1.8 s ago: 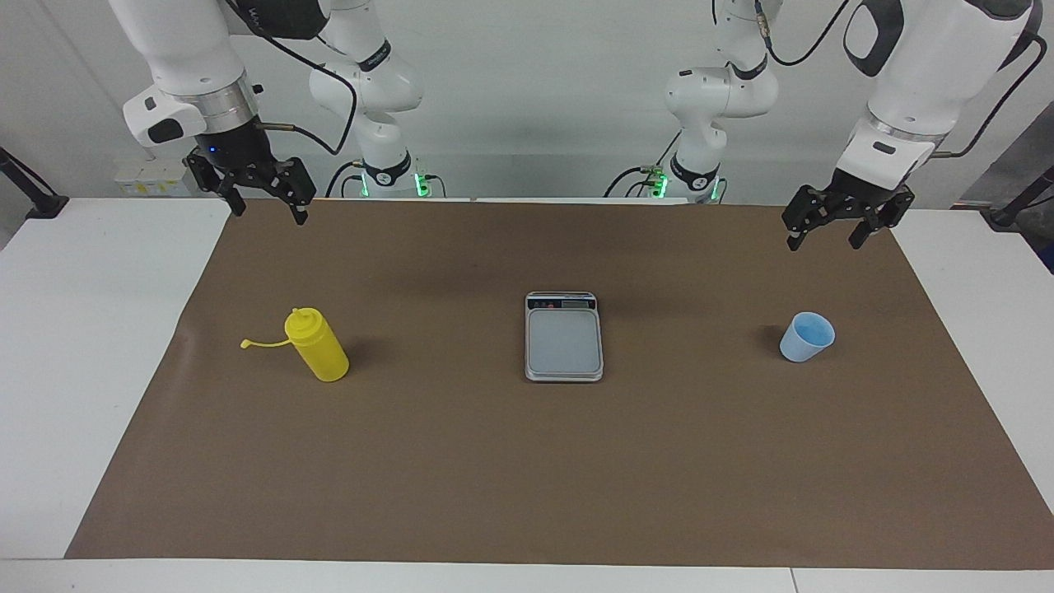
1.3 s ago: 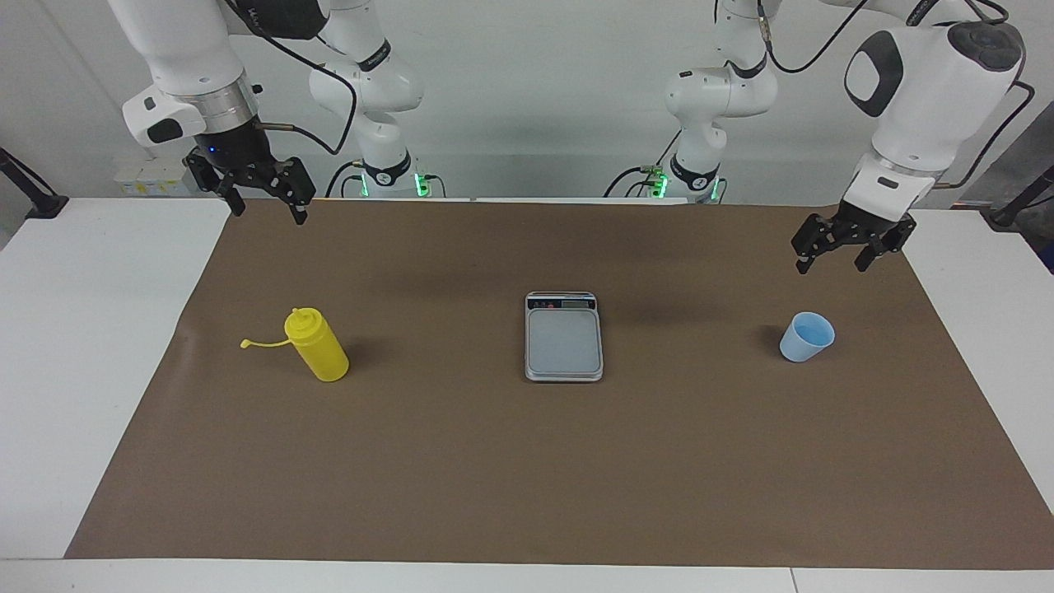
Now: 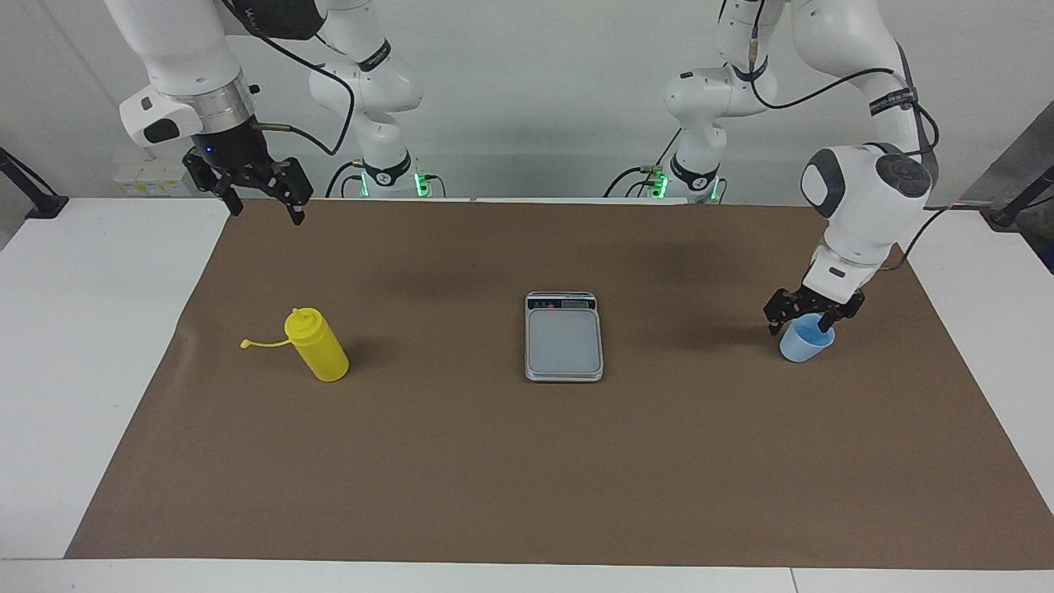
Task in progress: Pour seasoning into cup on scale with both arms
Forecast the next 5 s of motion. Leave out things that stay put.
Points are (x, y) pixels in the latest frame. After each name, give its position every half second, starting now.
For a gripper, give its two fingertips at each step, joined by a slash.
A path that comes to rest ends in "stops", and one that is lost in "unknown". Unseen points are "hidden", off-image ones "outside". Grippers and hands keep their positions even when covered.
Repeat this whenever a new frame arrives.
blue plastic cup: (807, 336) (807, 336) (807, 336) (807, 336) (807, 336) (807, 336) (806, 338) (805, 339) (806, 340) (794, 342) (741, 334)
robot's left gripper: (776, 331)/(821, 328) (769, 337)/(813, 334) (764, 336)/(808, 333) (762, 337)/(803, 334) (768, 339)/(797, 337) (777, 339)/(795, 339) (781, 340)/(790, 339) (788, 341)/(790, 341) (790, 341)/(792, 340) (779, 344)/(781, 344) (725, 338)/(727, 338)

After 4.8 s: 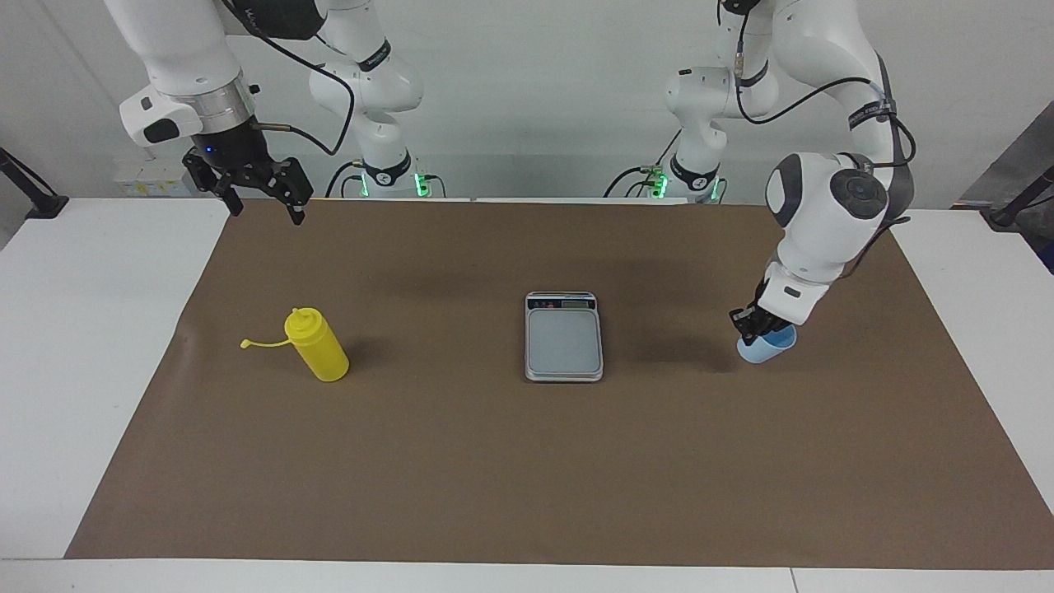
blue plastic cup: (767, 339) (691, 324) (641, 311) (609, 308) (582, 314) (576, 318) stops
robot's left gripper: (746, 341)/(748, 341) (673, 328)/(675, 328) (622, 313)/(623, 312) (588, 312)/(590, 311) (564, 319)/(565, 319) (558, 325)/(560, 324) (557, 328)/(559, 328) (557, 332)/(559, 331) (547, 337)/(570, 327) (543, 332)/(575, 317) (564, 320)/(603, 300)

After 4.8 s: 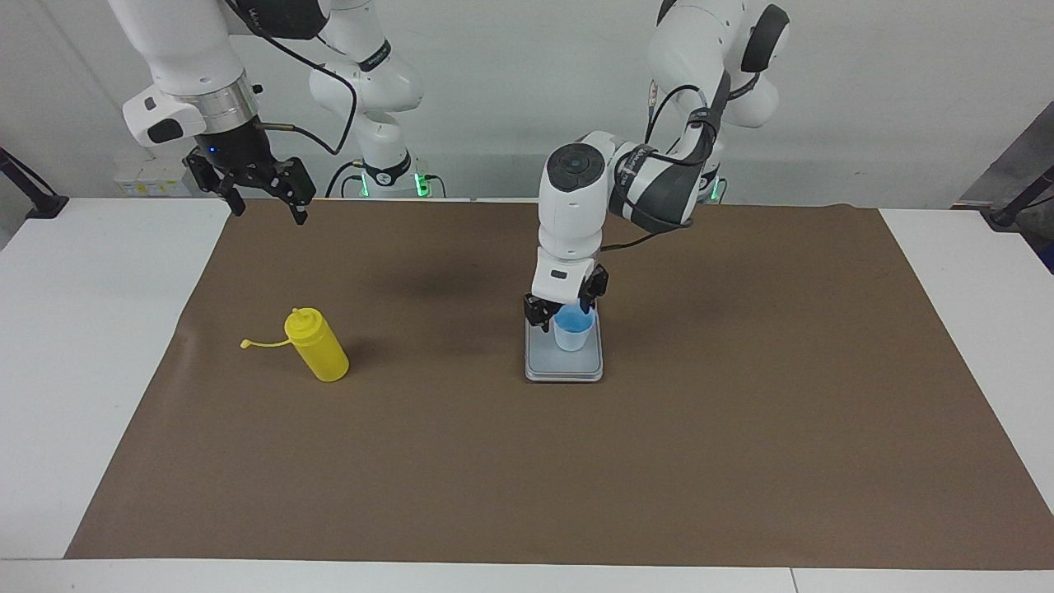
robot's left gripper: (546, 328)/(582, 311) (608, 304)/(653, 282) (748, 278)/(799, 264) (817, 261)/(871, 252) (808, 255)/(860, 246) (805, 262)/(857, 253) (797, 266)/(850, 258) (800, 267)/(854, 261) (801, 245)/(856, 239) (808, 244)/(862, 236) (820, 244)/(872, 235)
robot's right gripper: (241, 211)/(299, 220) (241, 211)/(299, 220) (238, 219)/(299, 224) (227, 239)/(286, 236) (221, 268)/(277, 256) (232, 292)/(284, 271) (231, 313)/(277, 284) (250, 329)/(291, 297) (264, 341)/(303, 307) (292, 357)/(326, 320) (308, 364)/(339, 327)

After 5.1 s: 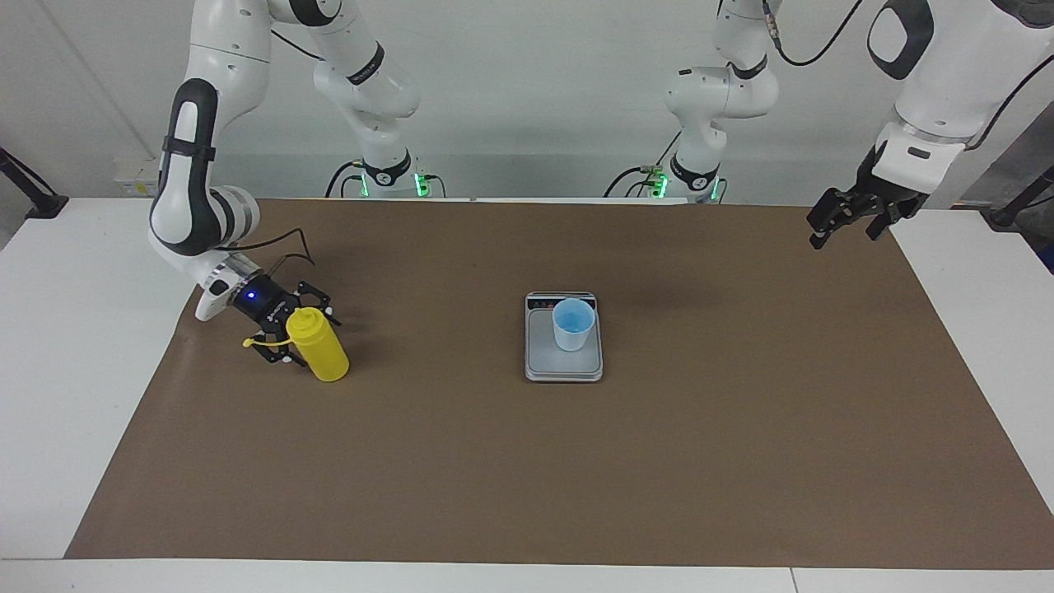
yellow squeeze bottle: (318, 344) (318, 344) (318, 344) (318, 346) (329, 351) (334, 351) (369, 346) (415, 347) (444, 347) (464, 346) (485, 343)
robot's right gripper: (308, 365)/(339, 328) (306, 367)/(338, 330) (313, 365)/(337, 337) (317, 364)/(337, 341) (327, 369)/(347, 343) (333, 369)/(352, 343) (367, 367)/(385, 339) (411, 367)/(427, 340) (440, 364)/(451, 340) (457, 362)/(465, 340) (482, 358)/(486, 338)

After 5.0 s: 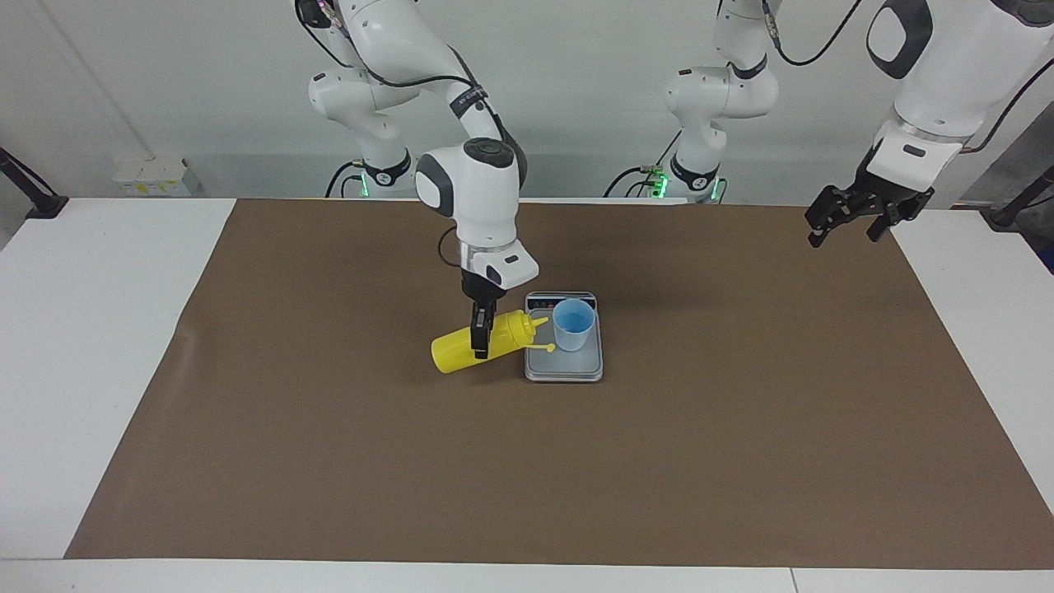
yellow squeeze bottle: (484, 343) (496, 344) (497, 344) (501, 343) (506, 341) (507, 334) (505, 331) (504, 330) (502, 330) (496, 336) (486, 343)
robot's right gripper: (480, 358)/(485, 338) (492, 360)/(494, 342) (494, 360)/(493, 342) (501, 358)/(498, 340) (508, 353)/(505, 340) (509, 344)/(505, 334) (504, 340)/(501, 333) (502, 338)/(498, 333) (505, 338)/(503, 333) (492, 348)/(497, 339) (475, 359)/(489, 348)

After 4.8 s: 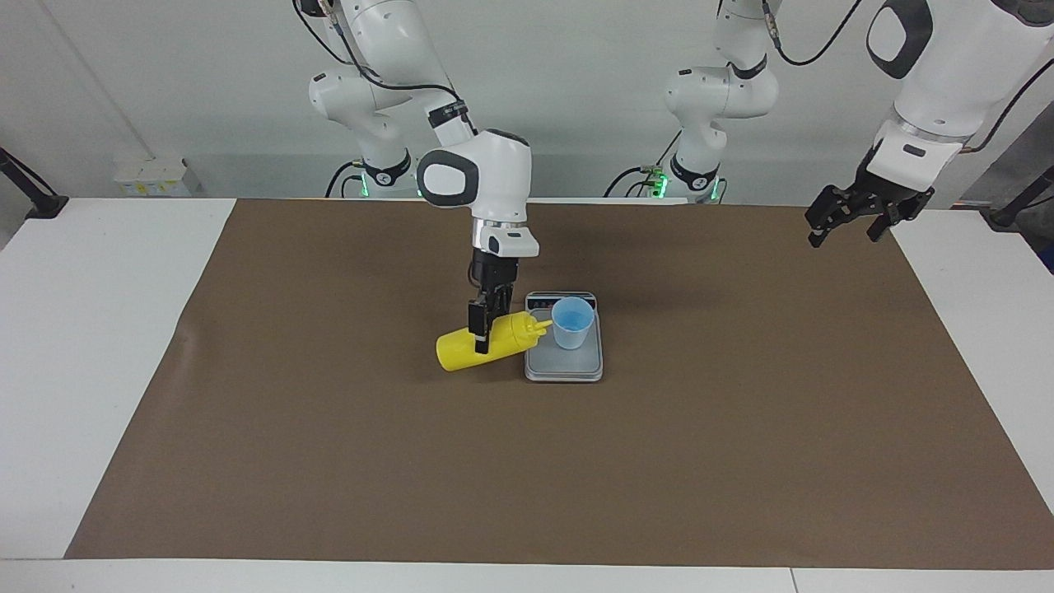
yellow squeeze bottle: (489, 341) (479, 347) (460, 351) (435, 354) (407, 356) (376, 352) (353, 350) (342, 345) stops
robot's left gripper: (818, 242)/(873, 236) (818, 242)/(873, 236) (818, 242)/(873, 236) (818, 242)/(873, 236) (818, 242)/(873, 236) (818, 242)/(873, 236) (818, 242)/(873, 236) (818, 242)/(873, 236) (818, 242)/(873, 236) (814, 242)/(869, 236) (756, 239)/(809, 232)
robot's right gripper: (482, 354)/(493, 345) (462, 364)/(481, 354) (459, 364)/(482, 351) (427, 373)/(452, 358) (394, 375)/(420, 357) (362, 371)/(387, 352) (344, 367)/(368, 347) (336, 362)/(359, 343) (335, 359)/(359, 341) (339, 358)/(362, 340) (328, 359)/(360, 334)

